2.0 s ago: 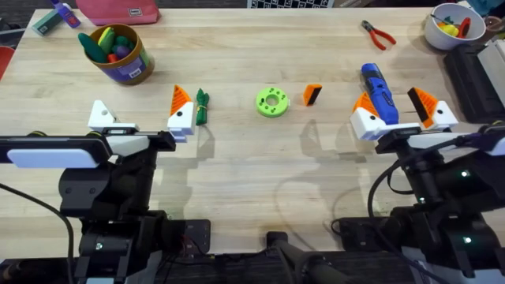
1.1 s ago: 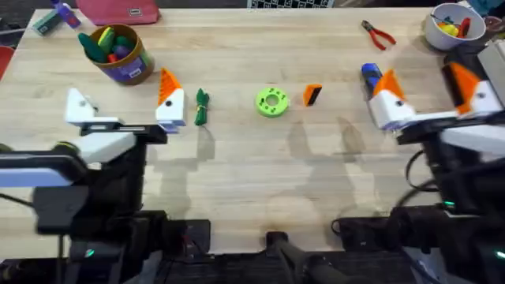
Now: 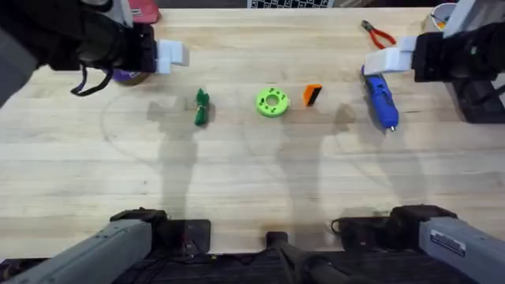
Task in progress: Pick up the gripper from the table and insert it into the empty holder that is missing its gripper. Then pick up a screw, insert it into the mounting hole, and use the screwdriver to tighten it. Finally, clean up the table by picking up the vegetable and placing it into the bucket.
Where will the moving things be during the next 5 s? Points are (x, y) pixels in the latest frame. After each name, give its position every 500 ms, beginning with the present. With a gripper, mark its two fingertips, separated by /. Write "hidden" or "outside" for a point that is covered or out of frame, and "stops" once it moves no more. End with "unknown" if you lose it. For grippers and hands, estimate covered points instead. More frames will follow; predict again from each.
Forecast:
left gripper: (126, 58)/(185, 59) (140, 68)/(194, 72) (171, 94)/(219, 103) (179, 96)/(222, 109) (193, 98)/(207, 107) (189, 96)/(203, 106) (179, 84)/(205, 94) (169, 72)/(206, 81) (159, 59)/(208, 69) (150, 39)/(207, 51) (137, 35)/(202, 43)

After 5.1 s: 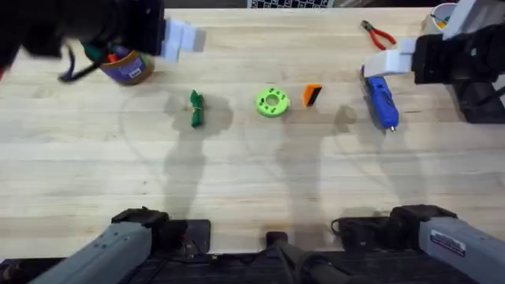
left gripper: (134, 35)/(201, 42) (105, 59)/(190, 60) (126, 78)/(208, 92) (143, 91)/(219, 105) (151, 90)/(226, 110) (188, 103)/(249, 140) (202, 111)/(256, 161) (207, 114)/(258, 169) (210, 116)/(259, 174) stops
right gripper: (367, 70)/(424, 67) (367, 70)/(424, 67) (367, 70)/(424, 67) (367, 70)/(424, 67) (367, 70)/(424, 67) (367, 70)/(424, 67) (367, 70)/(424, 67) (367, 70)/(424, 67) (367, 70)/(424, 67) (367, 70)/(424, 67) (355, 73)/(409, 69)

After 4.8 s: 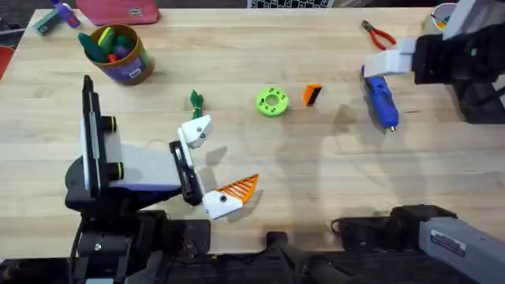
orange and black gripper finger piece: (312, 95) (312, 95) (312, 95) (312, 95) (312, 95) (312, 95) (312, 95) (311, 85) (306, 54) (285, 80) (264, 106)
right gripper: (367, 70)/(424, 67) (338, 78)/(387, 71) (318, 84)/(361, 75) (310, 88)/(350, 81) (303, 92)/(339, 86) (301, 94)/(329, 90) (307, 94)/(321, 92) (309, 84)/(318, 85) (305, 55)/(312, 61) (289, 82)/(295, 87) (273, 110)/(277, 114)

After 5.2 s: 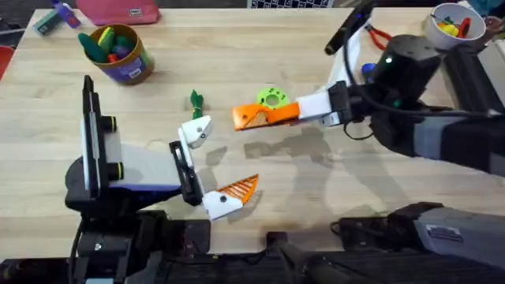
orange and black gripper finger piece: (256, 117) (248, 130) (238, 131) (231, 134) (226, 133) (221, 133) (215, 132) stops
left gripper: (210, 116)/(259, 174) (210, 116)/(259, 174) (210, 116)/(259, 174) (210, 116)/(259, 174) (210, 116)/(259, 174) (210, 116)/(259, 174) (210, 116)/(259, 174) (210, 116)/(259, 174) (222, 121)/(259, 174) (239, 129)/(259, 174) (239, 129)/(259, 174)
right gripper: (267, 121)/(271, 125) (259, 130)/(263, 135) (249, 131)/(253, 136) (242, 133)/(248, 139) (237, 133)/(242, 138) (230, 132)/(236, 138) (224, 131)/(230, 137) (220, 131)/(225, 136) (216, 127)/(226, 137) (224, 112)/(241, 131) (254, 92)/(276, 114)

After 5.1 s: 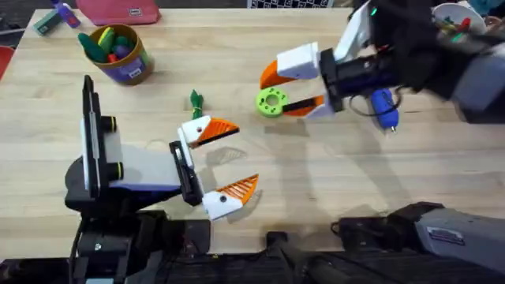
right gripper: (260, 88)/(282, 111) (263, 95)/(284, 96) (265, 104)/(284, 86) (261, 110)/(278, 91) (259, 110)/(274, 92) (258, 109)/(271, 93) (258, 107)/(269, 95) (260, 106)/(267, 97) (261, 104)/(266, 99) (262, 95)/(265, 91) (261, 82)/(264, 78)

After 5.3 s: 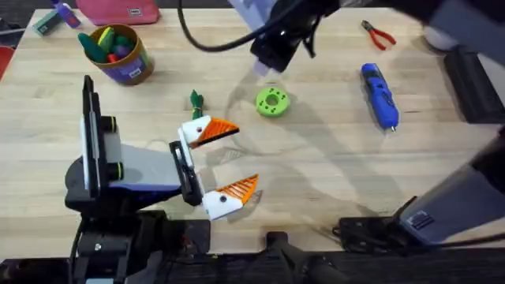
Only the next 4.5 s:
right gripper: (260, 74)/(264, 70) (261, 65)/(265, 61) (235, 92)/(239, 88) (213, 123)/(216, 118) (204, 134)/(206, 129) (201, 134)/(203, 129) stops

